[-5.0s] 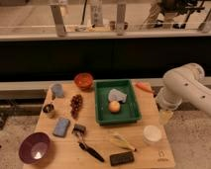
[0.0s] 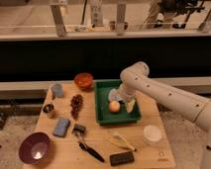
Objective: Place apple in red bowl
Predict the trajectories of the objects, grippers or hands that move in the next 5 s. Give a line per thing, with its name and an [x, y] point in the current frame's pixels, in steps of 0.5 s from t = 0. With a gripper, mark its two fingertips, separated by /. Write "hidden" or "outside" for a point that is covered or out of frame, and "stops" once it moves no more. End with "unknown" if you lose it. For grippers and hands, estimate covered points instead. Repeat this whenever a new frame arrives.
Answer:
robot's right gripper: [129, 110]/[116, 93] [127, 111]/[113, 95] [126, 111]/[111, 97] [125, 111]/[110, 98] [124, 111]/[109, 98] [124, 111]/[108, 99] [124, 112]/[108, 99] [124, 112]/[108, 100] [124, 112]/[108, 100] [124, 113]/[109, 101] [124, 112]/[110, 102]

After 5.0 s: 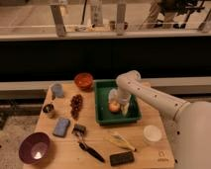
apple: [114, 107] [111, 104] [108, 101] [105, 98] [102, 95] [99, 93] [96, 90] [93, 87] [90, 84] [87, 82] [87, 80]
robot's right gripper: [124, 112]/[110, 102] [121, 110]/[113, 104] [118, 104]/[117, 103] [116, 100]/[115, 99] [113, 96]/[112, 95] [109, 91]/[108, 90] [104, 86]/[103, 85] [99, 83]/[98, 82] [93, 81]/[92, 80] [88, 80]/[87, 80] [89, 78]/[88, 77]

